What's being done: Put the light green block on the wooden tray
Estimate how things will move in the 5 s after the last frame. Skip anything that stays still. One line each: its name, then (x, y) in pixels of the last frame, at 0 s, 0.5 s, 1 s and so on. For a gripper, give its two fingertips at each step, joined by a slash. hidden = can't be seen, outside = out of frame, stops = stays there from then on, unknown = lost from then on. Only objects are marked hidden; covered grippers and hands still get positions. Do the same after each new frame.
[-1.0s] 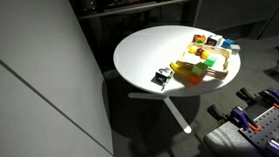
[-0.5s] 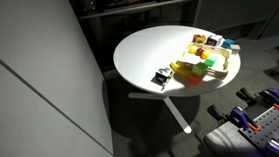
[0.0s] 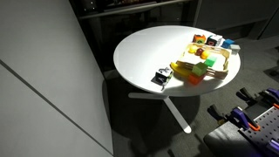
light green block: (200, 69) (200, 69) (200, 69) (200, 69) (200, 69) (200, 69) (199, 69) (199, 69) (198, 69) (202, 64) (209, 57)
black robot gripper: outside (247, 16)/(256, 14) (233, 30)/(243, 26) (223, 44)/(234, 38) (214, 51)/(226, 44) (207, 61)/(218, 54) (202, 65)/(212, 59) (199, 68)/(208, 61) (196, 70)/(203, 64) (198, 66)/(205, 60) (205, 59)/(212, 54)

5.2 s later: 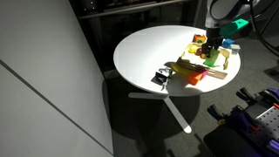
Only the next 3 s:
light green block: (212, 55) (208, 62) (207, 64) stops
black robot gripper: (208, 57)/(215, 52) (208, 57)/(219, 51) (211, 54)/(224, 49) (216, 49)/(229, 45) (218, 34)/(231, 30) (221, 27)/(235, 23) (224, 24)/(238, 20)

